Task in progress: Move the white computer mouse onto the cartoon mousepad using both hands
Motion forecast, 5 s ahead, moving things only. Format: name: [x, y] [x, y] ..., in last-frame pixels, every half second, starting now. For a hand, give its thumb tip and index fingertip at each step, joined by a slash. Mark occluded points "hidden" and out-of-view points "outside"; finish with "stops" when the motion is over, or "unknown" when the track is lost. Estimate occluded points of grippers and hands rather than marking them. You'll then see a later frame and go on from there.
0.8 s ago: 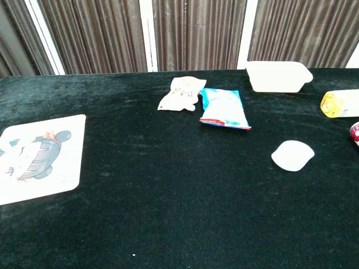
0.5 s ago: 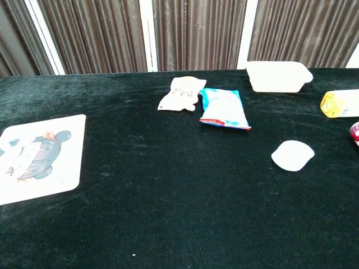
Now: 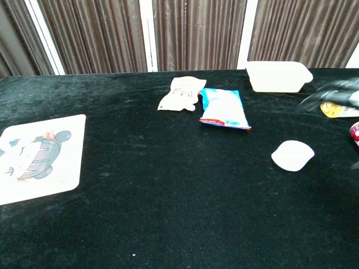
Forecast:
white computer mouse: [293, 155] [293, 155] [292, 155] [238, 162] [173, 173] [137, 177] [135, 173] stops
left robot hand: outside outside outside outside outside outside outside outside [66, 159]/[134, 127] [100, 172]/[164, 154] [118, 181]/[163, 174]
right robot hand: [352, 167]/[306, 110] [324, 169]/[282, 130] [305, 168]/[272, 145] [255, 170]/[216, 156] [191, 177]/[151, 171] [161, 168]/[105, 166] [192, 138]/[118, 121] [348, 99]/[301, 22] outside outside outside

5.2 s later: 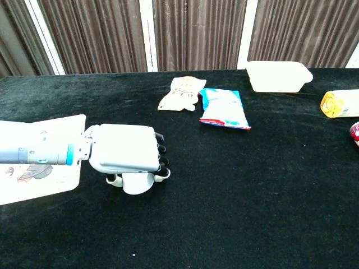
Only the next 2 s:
white computer mouse: [138, 174] [96, 147] [29, 146] [27, 154] [33, 156]
left robot hand: [121, 183]/[155, 179] [82, 158]/[117, 146] [11, 157]/[48, 142] [4, 163]/[52, 140] [1, 167]/[73, 123]

